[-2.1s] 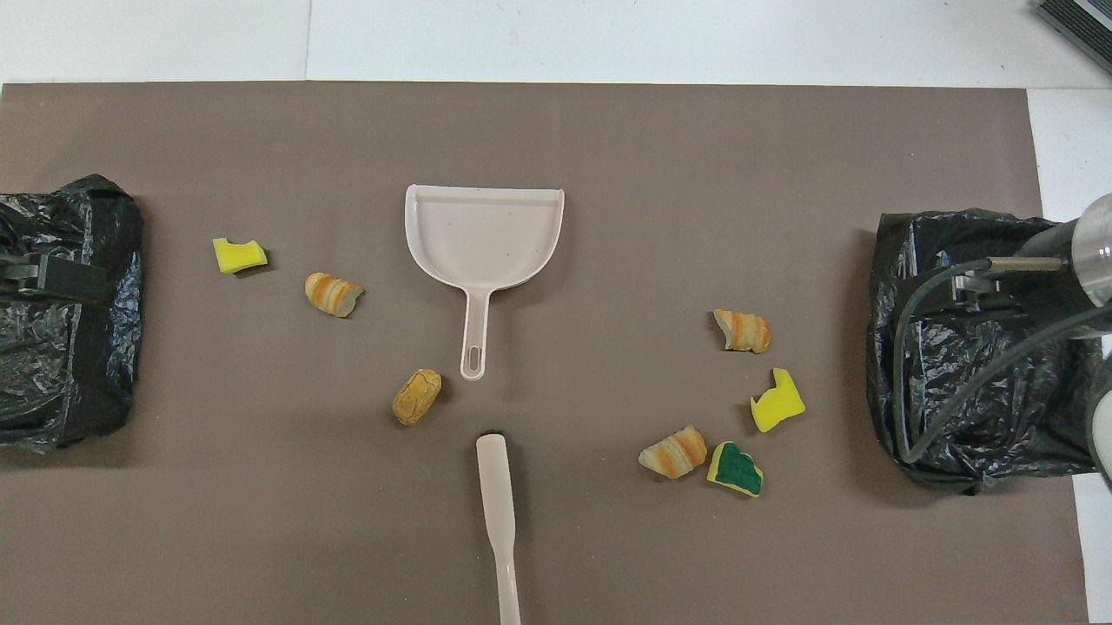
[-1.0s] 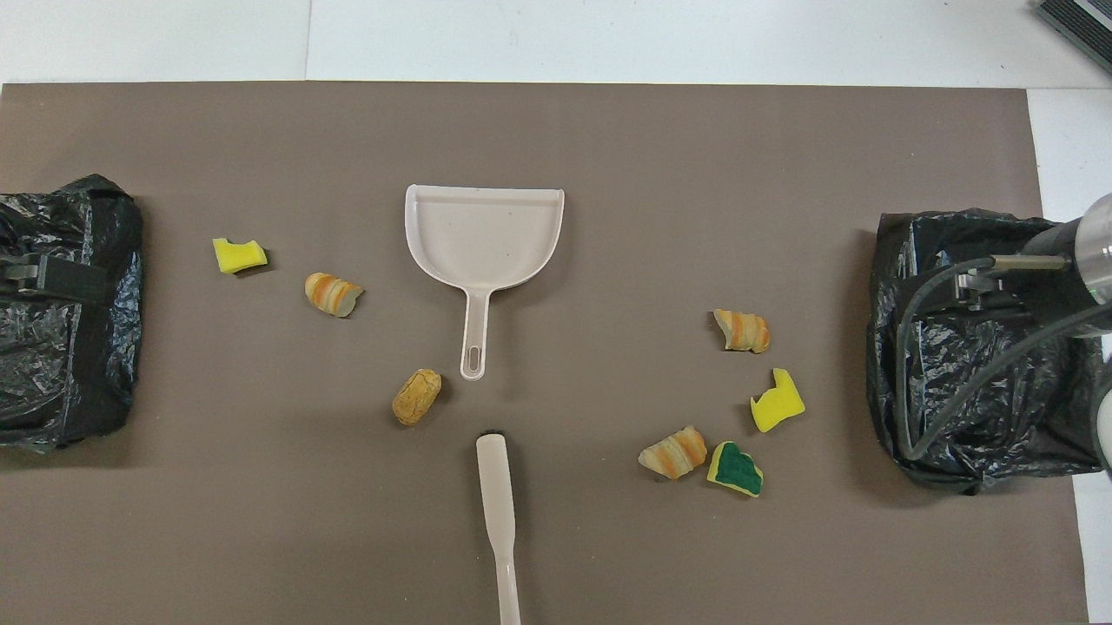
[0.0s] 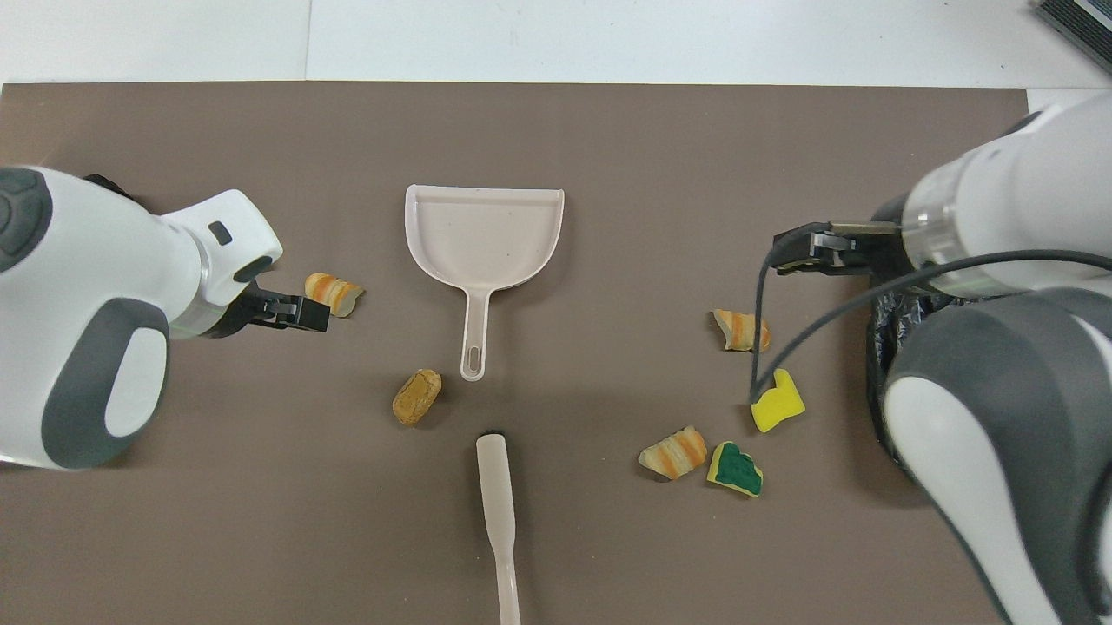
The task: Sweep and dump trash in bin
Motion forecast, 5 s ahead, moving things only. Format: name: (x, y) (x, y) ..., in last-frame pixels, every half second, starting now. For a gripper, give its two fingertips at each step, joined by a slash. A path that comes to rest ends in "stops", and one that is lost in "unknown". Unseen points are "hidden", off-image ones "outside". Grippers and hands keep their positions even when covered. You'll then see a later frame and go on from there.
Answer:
beige dustpan: (483, 260) (483, 260) (483, 260) (483, 260) (483, 260) (493, 248) (530, 220) (550, 254) (569, 299) (584, 325) (550, 336)
beige hand brush: (500, 538) (500, 538) (500, 538) (500, 538) (500, 538) (500, 538) (494, 545) (420, 492) (334, 425) (246, 373) (166, 319)
robot's left gripper: (314, 319)/(239, 310) (359, 422)/(287, 411) (471, 511)/(402, 499) (528, 553)/(463, 544) (540, 574)/(477, 566) (523, 573)/(490, 569) (503, 577)/(485, 576) (463, 546)/(443, 549) (369, 459)/(347, 463) (254, 403)/(232, 405) (166, 354)/(144, 353)
robot's right gripper: (868, 278)/(779, 267) (710, 247)/(631, 233) (560, 279)/(493, 266) (517, 323)/(451, 317) (513, 336)/(457, 338) (505, 321)/(484, 322) (553, 289)/(531, 292) (616, 297)/(594, 306) (654, 361)/(635, 379) (662, 369)/(647, 387) (629, 369)/(617, 388)

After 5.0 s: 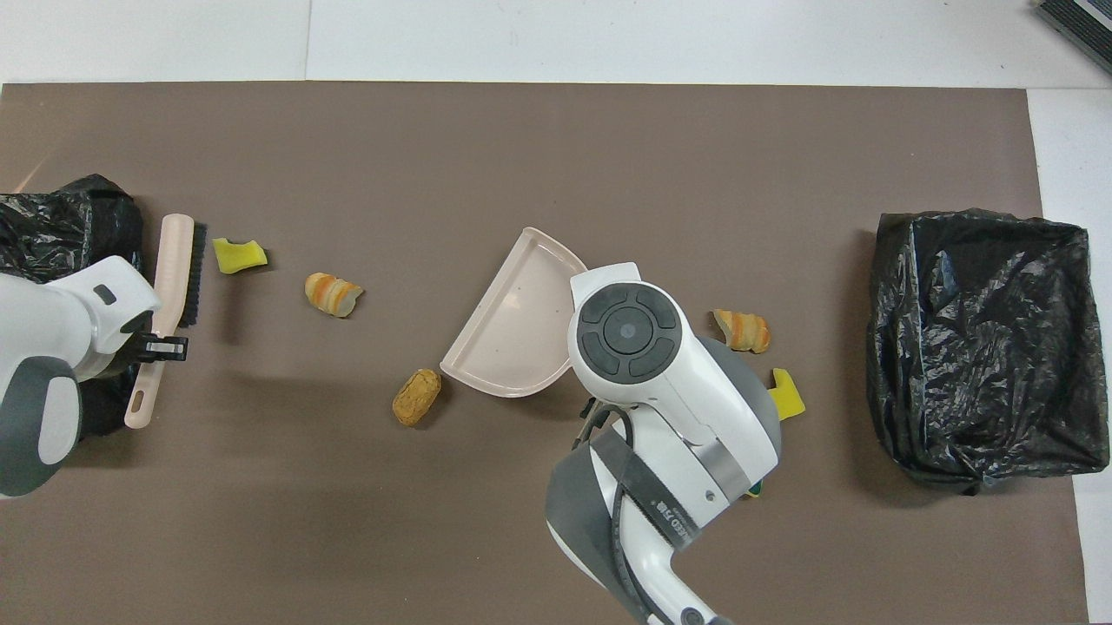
beige dustpan: (549, 337) (546, 335) (542, 325) (548, 321) (565, 344) (563, 372) (563, 372) (564, 382) (567, 389) (558, 390) (547, 391)
beige hand brush: (163, 318) (177, 274) (220, 280) (241, 281) (210, 270) (243, 285) (277, 328) (285, 360) (284, 371) (313, 394) (398, 430)
yellow and green sponge piece: (240, 255) (231, 254) (272, 253) (308, 249) (301, 243) (312, 256) (347, 299) (357, 324) (365, 332) (375, 333) (419, 337)
striped croissant piece: (334, 293) (334, 293) (334, 293) (334, 293) (334, 293) (337, 301) (349, 330) (363, 355) (372, 366) (383, 367) (417, 372)
brown bread roll: (415, 396) (415, 396) (411, 404) (407, 411) (407, 411) (407, 411) (407, 411) (407, 411) (407, 411) (407, 411) (443, 421)
robot's left gripper: (166, 352)/(145, 351) (176, 301)/(156, 297) (218, 311)/(200, 307) (246, 312)/(227, 308) (179, 301)/(160, 296) (236, 308)/(219, 301) (267, 363)/(251, 355) (300, 403)/(282, 396) (283, 409)/(263, 409) (319, 448)/(300, 450) (410, 459)/(391, 462)
robot's right gripper: (628, 368)/(615, 388) (617, 367)/(605, 387) (593, 371)/(582, 391) (629, 342)/(619, 362) (650, 356)/(646, 378) (645, 357)/(645, 380) (645, 362)/(643, 384) (649, 382)/(646, 405) (649, 380)/(647, 403) (638, 380)/(637, 403) (631, 379)/(629, 401)

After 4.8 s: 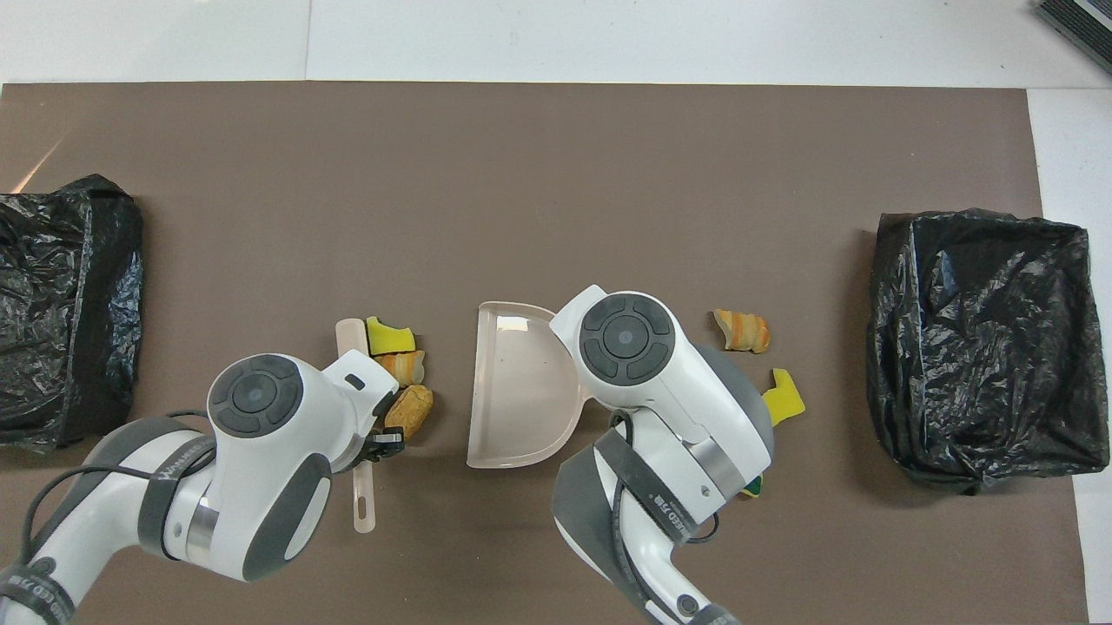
beige dustpan: (547, 391) (547, 391) (547, 391) (547, 391) (545, 389) (544, 387) (550, 386) (559, 385) (565, 385) (584, 370) (613, 353)
beige hand brush: (358, 420) (454, 444) (509, 440) (448, 411) (409, 422) (401, 440) (435, 453) (431, 446) (396, 428) (403, 426) (443, 445)
yellow and green sponge piece: (389, 335) (462, 340) (508, 334) (511, 335) (511, 334) (511, 333) (515, 335) (523, 337) (526, 338) (545, 322) (573, 303)
striped croissant piece: (398, 368) (443, 376) (461, 373) hidden hidden (452, 386) (491, 394) (506, 404) (508, 406) (528, 393) (555, 376)
brown bread roll: (408, 411) (492, 435) (547, 421) (548, 422) (545, 421) (544, 420) (551, 419) (563, 418) (567, 421) (591, 407) (623, 390)
robot's left gripper: (368, 449)/(350, 452) (467, 474)/(449, 476) (525, 471)/(506, 471) (463, 441)/(444, 444) (396, 455)/(378, 459) (452, 490)/(433, 490) (465, 493)/(446, 493) (419, 462)/(401, 464) (398, 450)/(380, 453) (425, 457)/(407, 459) (487, 497)/(468, 500)
robot's right gripper: (631, 379)/(629, 401) (631, 378)/(629, 401) (631, 378)/(629, 401) (630, 378)/(629, 400) (627, 376)/(626, 398) (628, 376)/(627, 398) (632, 375)/(632, 398) (647, 368)/(648, 390) (649, 370)/(650, 392) (689, 345)/(690, 369) (770, 318)/(773, 342)

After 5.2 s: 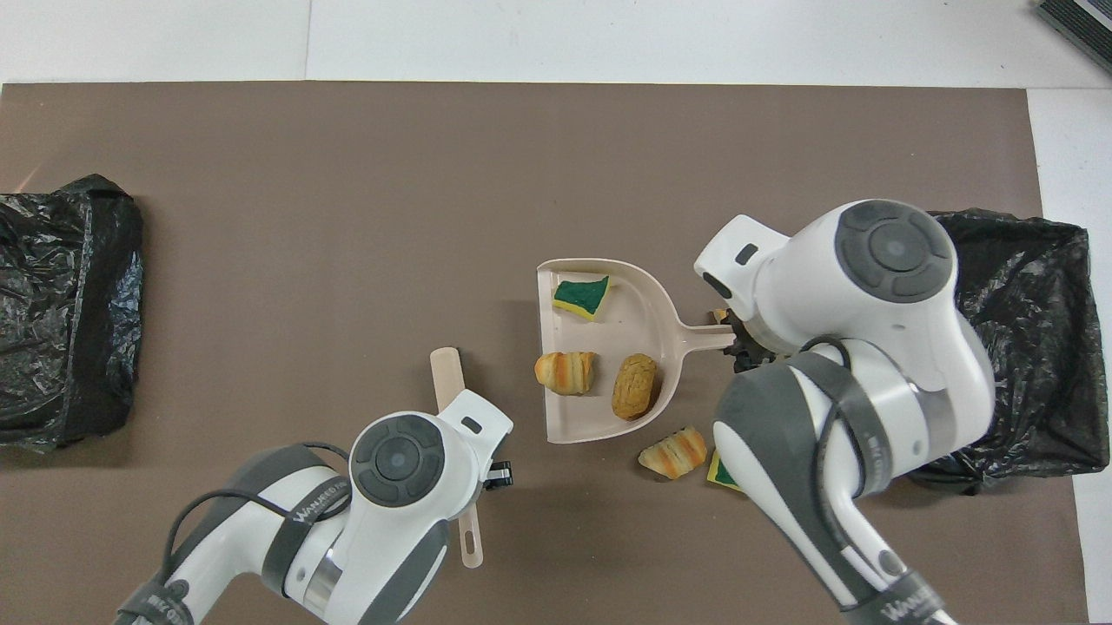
beige dustpan: (624, 347) (915, 334) (1027, 346) (1051, 339) (1061, 349) (1073, 362) (1039, 336) (982, 292) (899, 250) (714, 184) (562, 212)
beige hand brush: (459, 453) (487, 500) stops
yellow and green sponge piece: (582, 297) (869, 280) (991, 292) (1010, 289) (994, 293) (977, 299) hidden hidden (961, 309) hidden (961, 309)
striped croissant piece: (565, 371) (852, 360) (964, 368) (952, 376) (939, 380) stops
brown bread roll: (634, 385) (923, 379) (1040, 390) (997, 383) (980, 381) (971, 380) stops
robot's left gripper: (494, 513)/(476, 516) (504, 531)/(483, 534) (511, 494)/(444, 511) (436, 387)/(367, 414) (377, 321)/(302, 331) (326, 283)/(243, 284) (270, 281)/(185, 277) (273, 280)/(190, 279) (218, 270)/(130, 271) (144, 295)/(46, 289) (144, 305)/(47, 297)
robot's right gripper: (830, 311)/(832, 336) (1047, 331)/(1049, 357) outside outside outside outside outside (1103, 318)/(1087, 344) (911, 298)/(888, 314) (737, 270)/(712, 275) (558, 290)/(535, 287)

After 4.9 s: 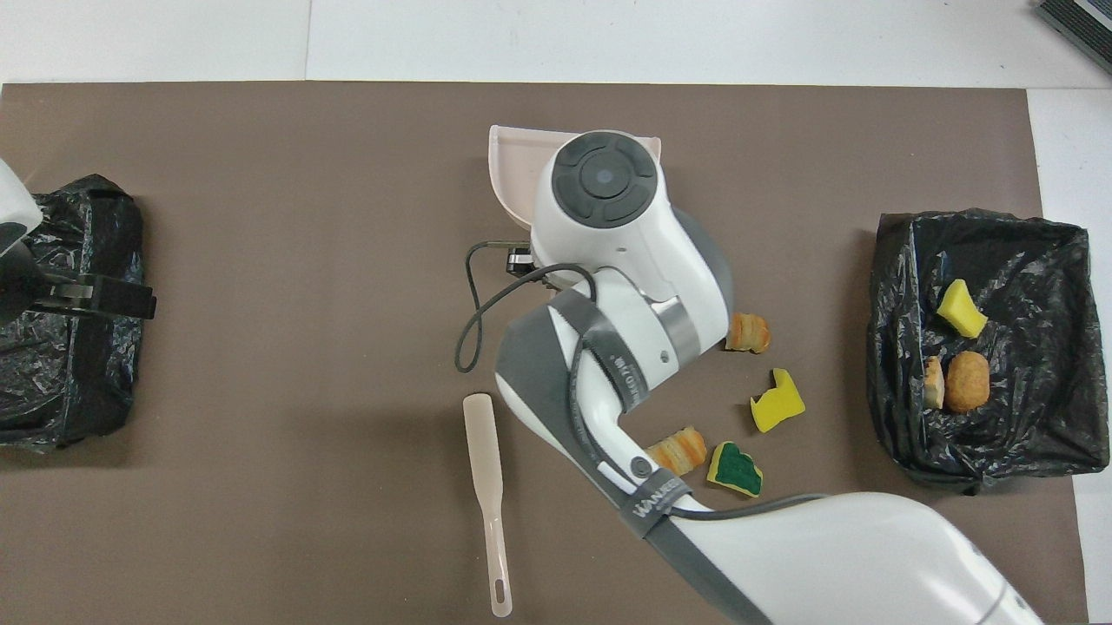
beige dustpan: (568, 208) (516, 240) (489, 256) stops
robot's left gripper: (144, 305)/(46, 297) (134, 304)/(36, 297) (136, 317)/(38, 310) (136, 343)/(38, 336) (136, 344)/(37, 337) (149, 327)/(53, 318) (238, 297)/(153, 282) (382, 272)/(308, 254) (483, 302)/(419, 289) (507, 344)/(443, 330) (502, 343)/(444, 332)
robot's right gripper: (573, 286)/(550, 283) (497, 322)/(476, 318) (499, 327)/(478, 327) (488, 343)/(439, 336) (485, 391)/(413, 386) (487, 498)/(412, 504) (532, 550)/(462, 558) (536, 576)/(468, 586) (531, 581)/(469, 591) (500, 583)/(480, 586) (539, 585)/(518, 587)

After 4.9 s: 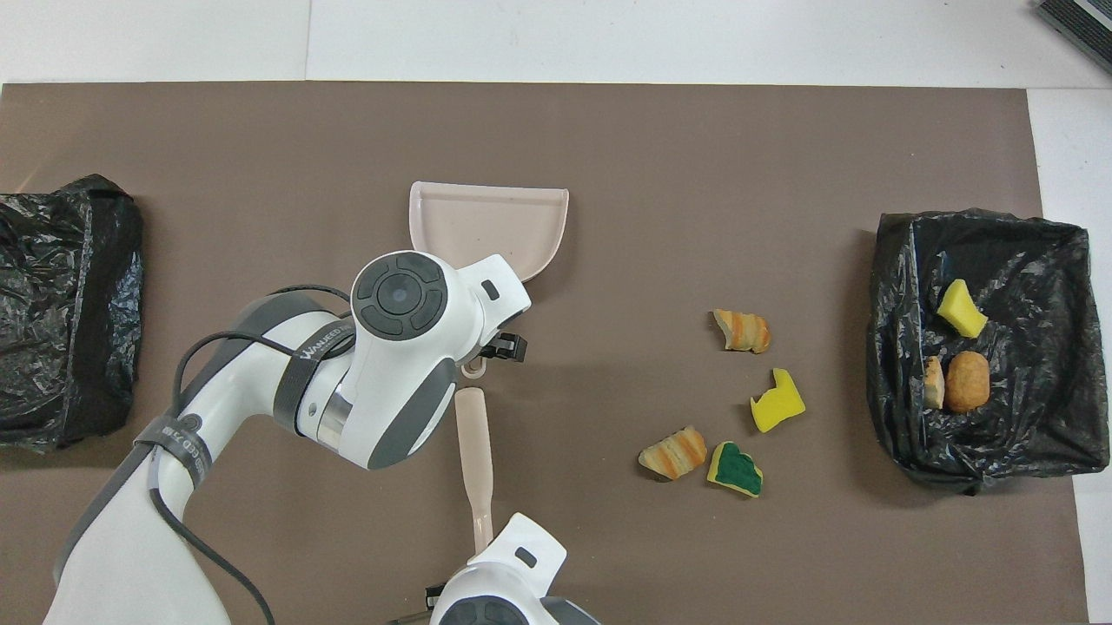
beige dustpan: (486, 259) (486, 259) (486, 259) (491, 258) (499, 257) (470, 253) (420, 275) (416, 332) (443, 355) (453, 356) (453, 356)
beige hand brush: (480, 495) (569, 483) (655, 503) (715, 516) (719, 514) (698, 505) (656, 470) (645, 431) (677, 421) (717, 418) (795, 411)
striped croissant piece: (672, 453) (672, 453) (672, 453) (672, 453) (672, 453) (672, 453) (658, 430) (631, 388) (625, 379) stops
yellow and green sponge piece: (735, 469) (735, 469) (735, 469) (735, 469) (735, 469) (736, 462) (721, 425) (693, 367) (688, 350) (676, 363) (678, 363)
robot's left gripper: (502, 343)/(443, 332) (497, 340)/(451, 332) (496, 343)/(453, 335) (486, 342)/(464, 339) (459, 327)/(439, 319) (369, 310)/(349, 295) (316, 373)/(302, 353) (307, 394)/(300, 372) (342, 381)/(339, 359) stops
robot's right gripper: (525, 583)/(504, 585) (623, 599)/(600, 596) (653, 592)/(632, 581) (659, 603)/(643, 584) (629, 576)/(619, 555) (599, 553)/(590, 534) (571, 495)/(561, 478) (583, 477)/(568, 461) (636, 499)/(617, 487) (712, 503)/(690, 497) (839, 502)/(819, 502)

